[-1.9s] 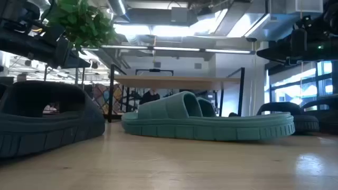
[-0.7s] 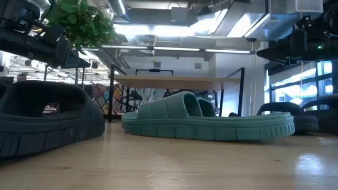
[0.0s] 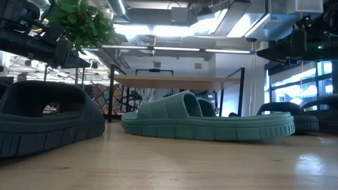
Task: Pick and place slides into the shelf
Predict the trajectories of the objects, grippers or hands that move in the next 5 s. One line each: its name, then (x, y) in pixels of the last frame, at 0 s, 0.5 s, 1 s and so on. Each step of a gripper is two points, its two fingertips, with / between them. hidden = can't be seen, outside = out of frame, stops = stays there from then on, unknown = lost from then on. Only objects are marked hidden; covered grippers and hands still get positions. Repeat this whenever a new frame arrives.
robot's right gripper: (258, 53)/(258, 53) (258, 53)/(258, 53) (258, 53)/(258, 53) (258, 53)/(258, 53) (258, 52)/(258, 53) (260, 47)/(259, 49) (259, 43)/(258, 46) (258, 32)/(255, 41) (258, 31)/(255, 39) (256, 40)/(256, 44) (255, 56)/(258, 59)

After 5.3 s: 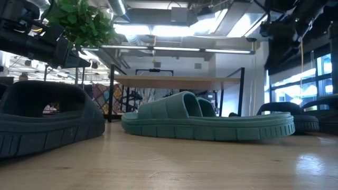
robot's right gripper: (266, 69)/(269, 71) (285, 55)/(284, 59) (308, 64)/(306, 65) (309, 65)/(306, 66) (309, 64)/(304, 66) (301, 64)/(297, 67) (308, 59)/(298, 66) (313, 76)/(304, 72) (330, 103)/(317, 91) outside/(327, 102) (331, 110)/(328, 107)

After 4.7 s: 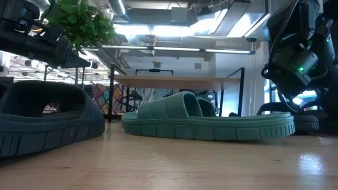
black slide sandal: (327, 116) (329, 115) (302, 82) (275, 50) (249, 27) (228, 41) (211, 55) (212, 62) (216, 65) (219, 68) (220, 69)
black slide sandal: (281, 119) (281, 119) (278, 119) (274, 119) (270, 119) stops
green slide sandal: (207, 120) (207, 120) (201, 120) (194, 120) (189, 120) stops
robot's right gripper: (337, 115)/(328, 104) (328, 108)/(328, 108) (320, 94)/(320, 94) (287, 67)/(287, 67) (228, 30)/(228, 30) (210, 40)/(210, 40) (211, 57)/(211, 57) (211, 62)/(211, 62) (216, 64)/(216, 64) (218, 70)/(218, 70) (218, 71)/(219, 69)

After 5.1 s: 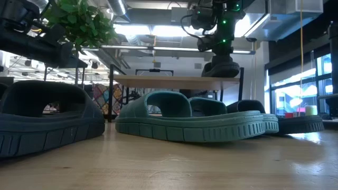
robot's right gripper: (218, 71)/(219, 69) (218, 71)/(219, 69) (219, 72)/(219, 67) (218, 72)/(219, 67) (220, 63)/(221, 60) (221, 44)/(217, 43) (253, 72)/(243, 68) (253, 100)/(244, 92) (252, 110)/(243, 102) (249, 110)/(240, 102) (240, 110)/(234, 103)

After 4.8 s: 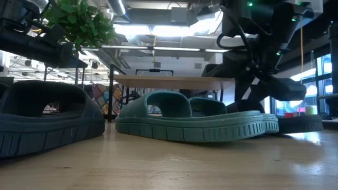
black slide sandal: (269, 118) (262, 116) (264, 95) (215, 42) (186, 19) (189, 41) (192, 62) (193, 62) (195, 61) (195, 63) (196, 68)
robot's right gripper: (243, 110)/(235, 103) (238, 107)/(237, 106) (240, 93)/(240, 93) (201, 22)/(201, 22) (189, 23)/(189, 23) (185, 58)/(185, 58) (191, 57)/(191, 57) (195, 55)/(195, 55) (192, 51)/(192, 51) (193, 58)/(193, 58) (194, 67)/(194, 67)

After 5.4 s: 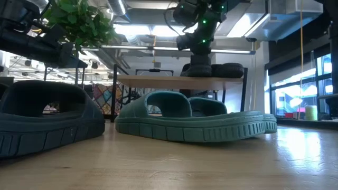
robot's right gripper: (195, 70)/(195, 68) (197, 70)/(197, 66) (196, 71)/(196, 67) (198, 73)/(198, 68) (198, 65)/(199, 59) (179, 40)/(180, 41) (171, 63)/(173, 62) (176, 68)/(178, 66) (182, 70)/(184, 67) (181, 69)/(183, 66) (174, 34)/(176, 34)

